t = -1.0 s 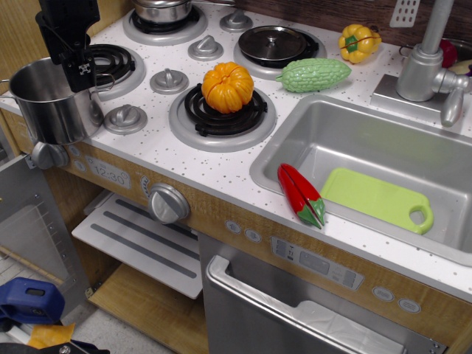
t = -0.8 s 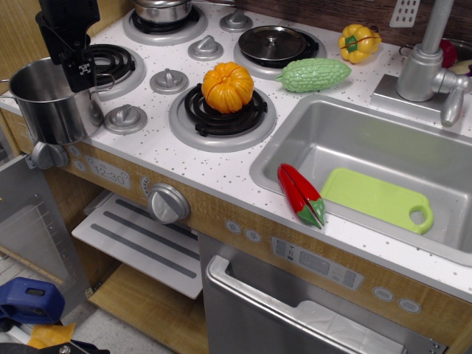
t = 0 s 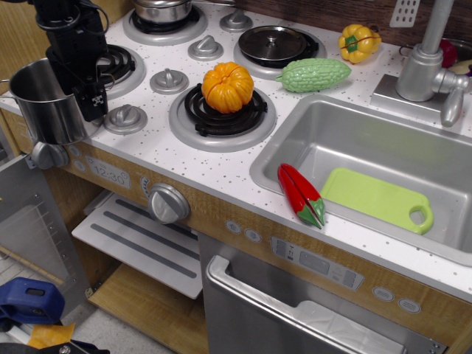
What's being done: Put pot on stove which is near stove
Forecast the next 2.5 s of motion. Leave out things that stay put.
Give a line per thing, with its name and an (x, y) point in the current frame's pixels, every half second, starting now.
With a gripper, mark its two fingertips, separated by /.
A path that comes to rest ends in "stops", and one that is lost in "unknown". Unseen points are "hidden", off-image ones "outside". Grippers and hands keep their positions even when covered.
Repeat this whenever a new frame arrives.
tall stainless steel pot: (56, 101) (56, 102) (57, 102) (57, 100) (58, 87) (61, 74)
black robot gripper: (96, 117)/(72, 91) (85, 111)/(67, 90) (77, 107)/(70, 99) (75, 105)/(71, 99) (73, 91)/(69, 85) (72, 79)/(69, 73)

